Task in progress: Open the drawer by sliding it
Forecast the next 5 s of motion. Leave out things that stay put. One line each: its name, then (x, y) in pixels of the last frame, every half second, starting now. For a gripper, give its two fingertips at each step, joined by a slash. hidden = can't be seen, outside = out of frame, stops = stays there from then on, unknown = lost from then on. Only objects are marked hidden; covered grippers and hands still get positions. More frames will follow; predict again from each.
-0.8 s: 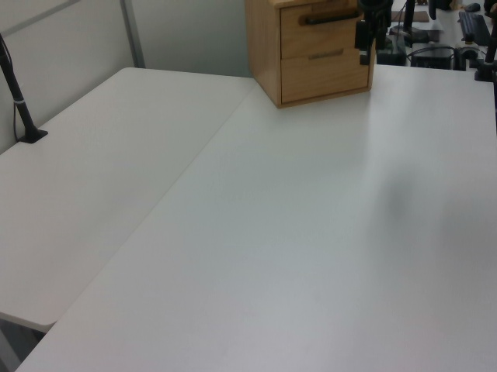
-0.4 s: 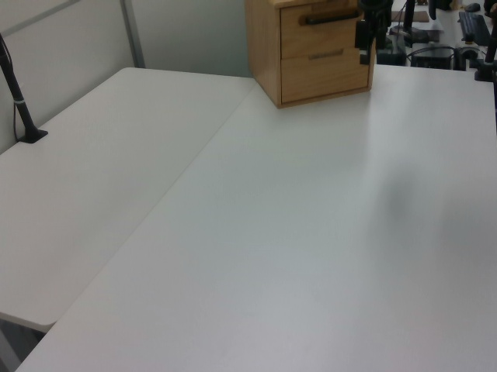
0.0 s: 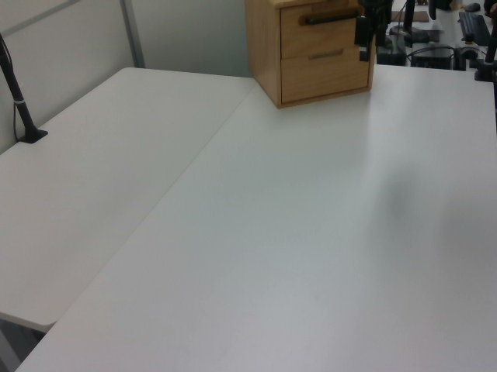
wooden drawer with black handle: (325, 28) (325, 28) (325, 28) (325, 28) (325, 28) (325, 28) (325, 28) (326, 28) (331, 32) (335, 35) (335, 35)
gripper: (379, 46)/(365, 60) (377, 49)/(364, 64) (355, 39)/(351, 57) (327, 16)/(332, 41) (316, 20)/(319, 43) (323, 14)/(325, 35) (325, 17)/(326, 28) (325, 19)/(326, 24) (332, 23)/(333, 28) (342, 11)/(343, 12) (346, 24)/(347, 26)

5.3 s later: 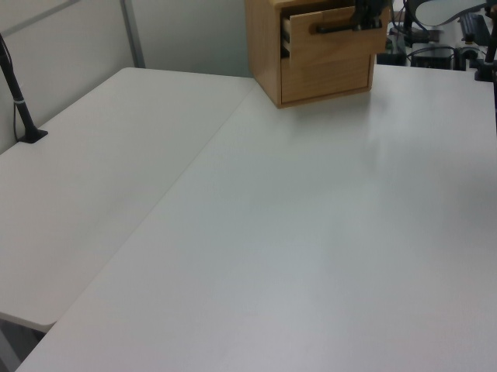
gripper: (352, 19)/(354, 28) (348, 17)/(350, 26) (346, 23)/(347, 28) (345, 21)/(347, 29) (346, 23)/(346, 27) (347, 24)/(347, 26) (349, 34)/(349, 34) (354, 53)/(354, 57) (359, 66)/(356, 72) (374, 65)/(361, 80) (374, 65)/(360, 80)

